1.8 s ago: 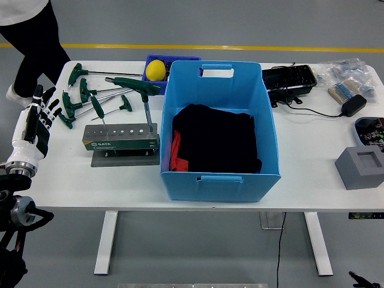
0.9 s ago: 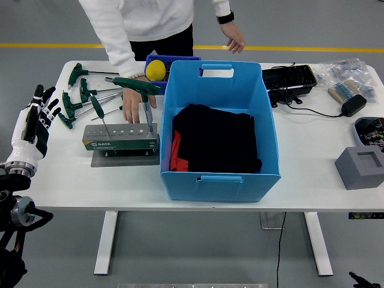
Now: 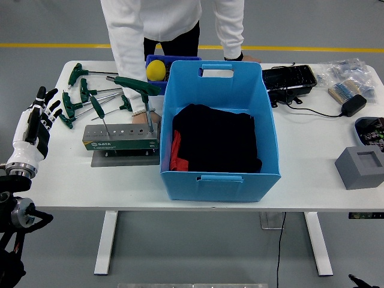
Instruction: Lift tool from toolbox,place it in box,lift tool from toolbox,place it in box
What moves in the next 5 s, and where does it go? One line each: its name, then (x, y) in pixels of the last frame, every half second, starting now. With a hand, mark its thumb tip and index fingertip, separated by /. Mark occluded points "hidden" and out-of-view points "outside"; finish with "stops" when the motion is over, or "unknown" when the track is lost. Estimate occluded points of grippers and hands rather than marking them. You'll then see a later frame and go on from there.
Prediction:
large green T-handle hex key: (140, 98) (140, 98) (140, 98) (140, 98) (140, 98) (140, 98) (140, 98) (140, 98) (140, 97) (139, 87) (137, 67)
left robot hand: (43, 88)/(57, 90) (95, 61)/(88, 38) (154, 107)/(157, 63) (154, 112)/(157, 72) (155, 112)/(151, 83) (154, 112)/(145, 85) (155, 112)/(146, 86) (159, 113)/(147, 87) (160, 112)/(148, 86) (161, 99)/(147, 72) (159, 73)/(144, 47)

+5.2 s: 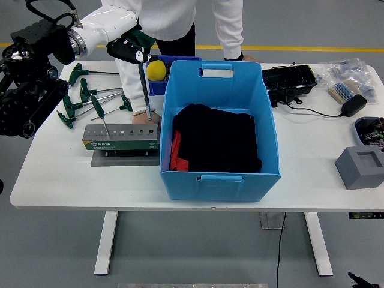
large green T-handle hex key: (136, 54) (146, 38) (175, 41) (210, 79) (228, 115) (234, 126) (218, 133) (214, 134) stops
left robot hand: (157, 58)/(141, 33) (164, 40)/(151, 16) (194, 41)/(182, 17) (229, 82)/(220, 58) (244, 117)/(239, 94) (250, 127)/(249, 104) (255, 126)/(261, 98) (225, 101)/(230, 71) (141, 100)/(141, 74) (116, 139)/(119, 116) (109, 143)/(109, 121)
right robot hand: (353, 286)/(349, 274) (353, 287)/(348, 275) (353, 287)/(349, 277) (354, 286)/(349, 273) (355, 282)/(350, 270) (354, 280)/(350, 267) (355, 277)/(350, 265) (355, 283)/(350, 271) stops
human hand on the left: (160, 128)/(148, 139) (160, 128)/(148, 139) (160, 128)/(148, 139) (160, 128)/(148, 139) (160, 128)/(148, 139) (160, 128)/(148, 139) (160, 128)/(148, 139) (158, 125)/(149, 134) (136, 124)/(122, 128) (138, 128)/(126, 137) (138, 128)/(126, 137)

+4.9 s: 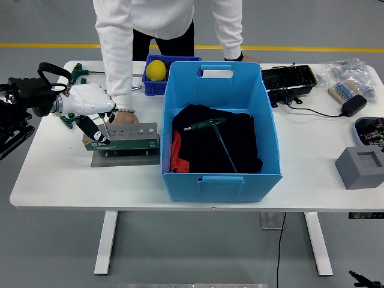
small green T-handle hex key: (101, 115) (101, 115) (100, 115) (100, 115) (98, 117) (96, 119) (98, 118) (103, 107) (113, 89) (121, 88) (167, 88)
left robot hand: (110, 143)/(110, 122) (104, 139)/(103, 118) (106, 140)/(104, 121) (107, 141)/(100, 123) (106, 144)/(96, 125) (105, 146)/(94, 126) (109, 143)/(95, 122) (109, 131)/(96, 108) (120, 104)/(104, 87) (132, 100)/(112, 85) (179, 103)/(157, 86)
human hand on the left: (138, 128)/(126, 137) (137, 128)/(126, 137) (137, 128)/(126, 137) (137, 128)/(126, 137) (137, 128)/(125, 136) (134, 127)/(123, 135) (128, 125)/(117, 130) (131, 126)/(121, 130) (131, 118)/(116, 128) (58, 18)/(53, 14) outside
human hand on the right: (239, 65)/(256, 65) (239, 65)/(256, 65) (239, 65)/(256, 65) (239, 65)/(256, 65) (239, 65)/(256, 65) (239, 65)/(256, 65) (239, 65)/(256, 65) (239, 65)/(256, 65) (239, 65)/(256, 65) (233, 59)/(246, 63) (140, 33)/(145, 37)

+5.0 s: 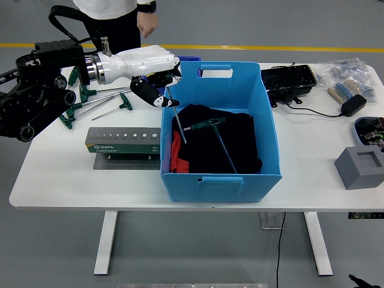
small green T-handle hex key: (167, 88) (215, 84) (206, 106) (208, 113) (210, 160) (210, 170) stops
left robot hand: (179, 103)/(157, 86) (229, 101)/(205, 83) (212, 122)/(204, 104) (217, 137)/(215, 111) (220, 144)/(222, 119) (232, 118)/(240, 84) (184, 97)/(191, 81) (107, 98)/(120, 94) (79, 93)/(91, 91) (71, 93)/(84, 92) (68, 92)/(80, 91)
right robot hand: (354, 287)/(349, 275) (352, 287)/(347, 275) (352, 281)/(347, 269) (351, 279)/(346, 266) (351, 282)/(346, 269) (352, 282)/(347, 270) (352, 285)/(348, 272) (352, 287)/(347, 277) stops
human hand on the right: (140, 33)/(145, 37) (55, 35)/(52, 44) outside outside outside outside outside outside outside outside outside

